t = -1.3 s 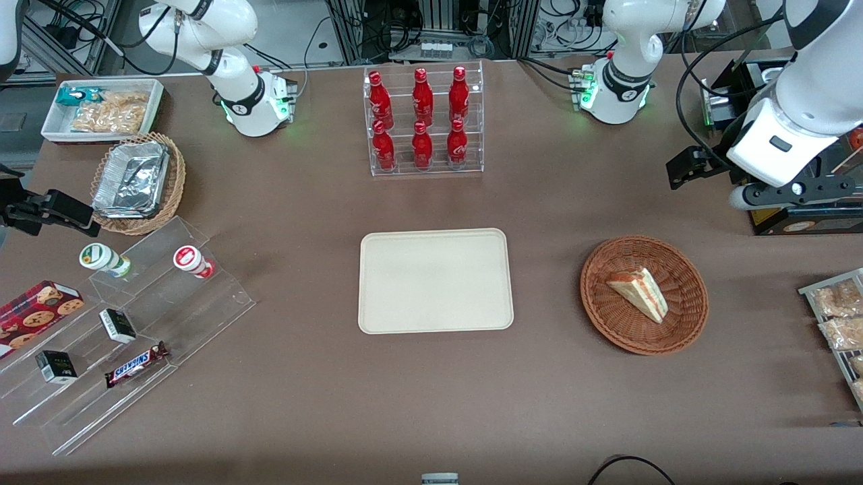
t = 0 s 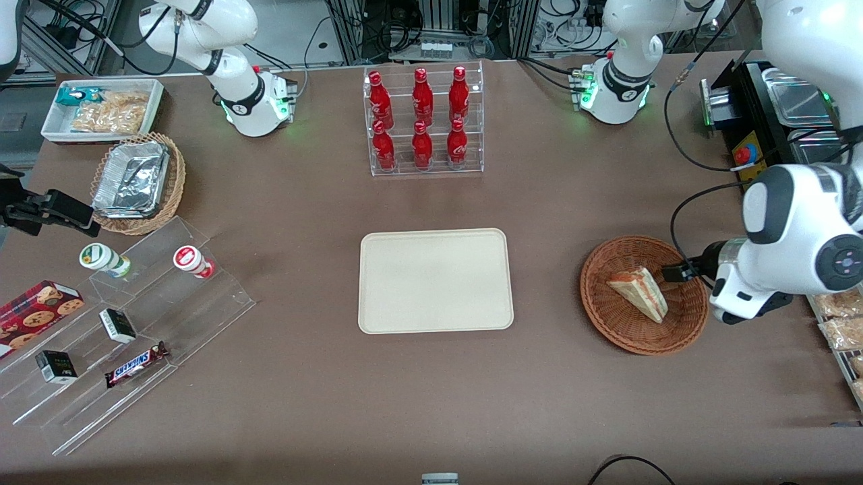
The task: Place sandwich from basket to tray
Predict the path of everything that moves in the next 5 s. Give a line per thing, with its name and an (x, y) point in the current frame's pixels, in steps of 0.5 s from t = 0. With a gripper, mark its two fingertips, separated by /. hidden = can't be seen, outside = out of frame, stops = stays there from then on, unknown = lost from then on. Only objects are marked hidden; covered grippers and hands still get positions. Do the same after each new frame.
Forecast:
triangular sandwich: (639, 292) (639, 292) (639, 292) (638, 291) (636, 293) (631, 297) (621, 300) (560, 294) (474, 286) (436, 286) (436, 283)
gripper: (665, 270)/(703, 255) (653, 280)/(680, 253) (640, 294)/(663, 266) (638, 301)/(660, 272) (625, 307)/(646, 279) (624, 303)/(638, 284) (621, 300)/(625, 294) (568, 280)/(573, 277) (450, 254)/(456, 253) (429, 266)/(440, 265) (421, 278)/(458, 277)

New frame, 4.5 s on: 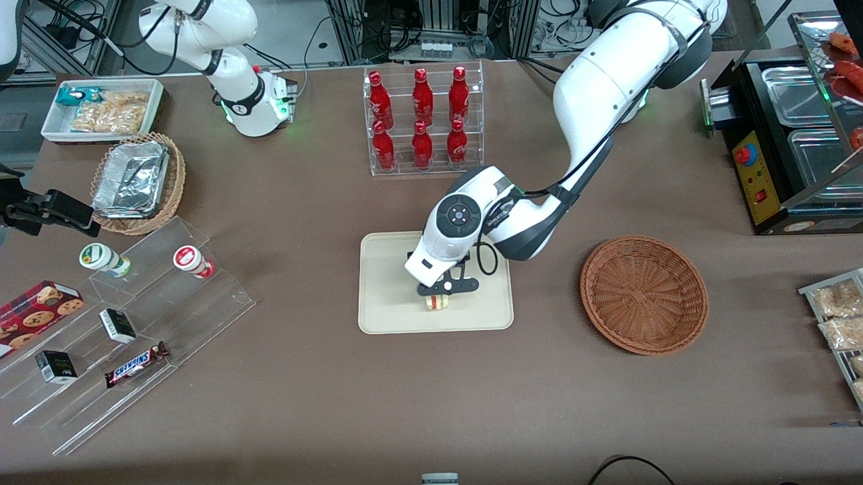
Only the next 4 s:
gripper: (429, 266)/(440, 265) (421, 278)/(457, 276) (487, 271)/(530, 261) (597, 259)/(646, 252) (665, 231)/(717, 226) (674, 217)/(727, 210) (679, 217)/(733, 209) (683, 198)/(739, 190) (680, 185)/(736, 177)

